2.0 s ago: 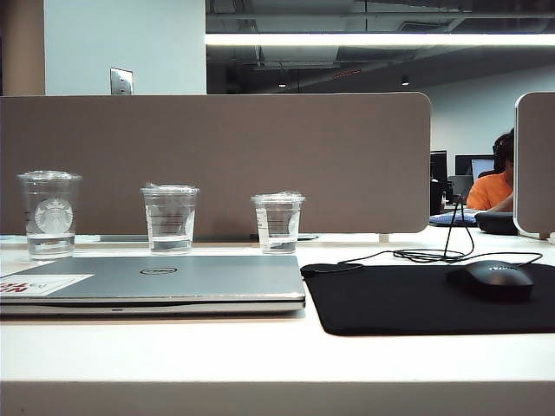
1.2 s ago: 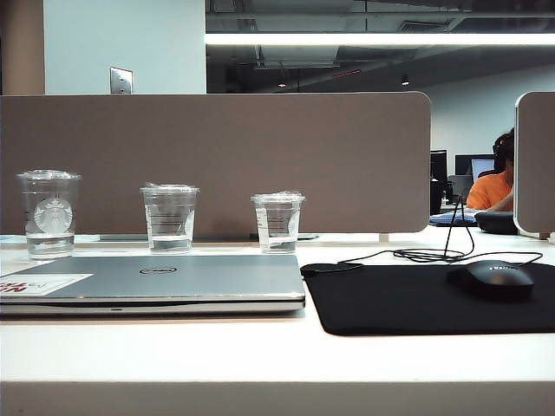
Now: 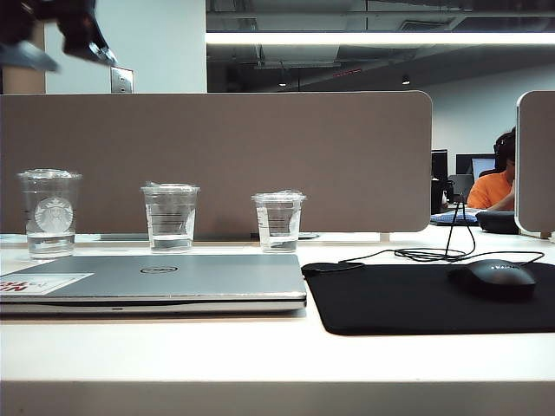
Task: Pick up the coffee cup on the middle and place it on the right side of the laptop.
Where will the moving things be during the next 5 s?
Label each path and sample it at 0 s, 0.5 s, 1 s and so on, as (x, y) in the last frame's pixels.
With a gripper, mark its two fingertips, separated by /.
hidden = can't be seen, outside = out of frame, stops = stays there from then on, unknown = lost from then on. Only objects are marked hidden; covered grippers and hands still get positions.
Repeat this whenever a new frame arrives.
medium clear plastic lidded cup: (170, 218) (170, 218) (170, 218) (170, 218) (169, 218) (173, 215) (201, 163) (283, 102) (362, 102) (375, 201) (371, 229)
robot's left gripper: (58, 59)/(116, 55) (118, 186)/(165, 186) (141, 214)/(185, 214) (152, 227)/(193, 228) (153, 217)/(194, 218) (162, 217)/(191, 217) (177, 154)/(203, 151) (251, 64)/(274, 49) (361, 108)/(395, 89) (366, 195)/(406, 191) (355, 225)/(416, 222)
robot's right gripper: outside outside (416, 56)/(416, 56) (415, 71)/(415, 71) (417, 75)/(417, 75) (417, 75)/(417, 75) (420, 56)/(420, 56) outside outside outside outside

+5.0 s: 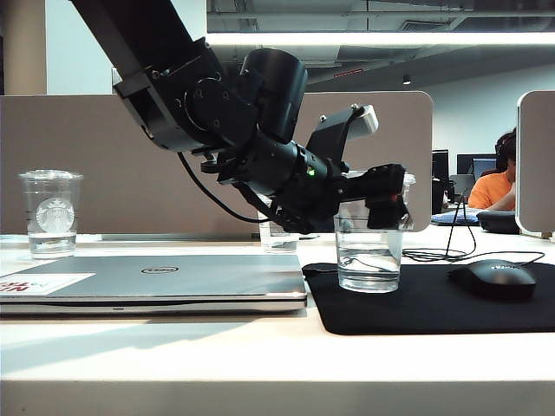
robot's left gripper: (355, 225)/(415, 222) (347, 223)/(406, 218) (310, 208)/(370, 202) outside outside outside outside (20, 69)/(20, 69) (23, 73)/(24, 72) (22, 123)/(22, 123) outside

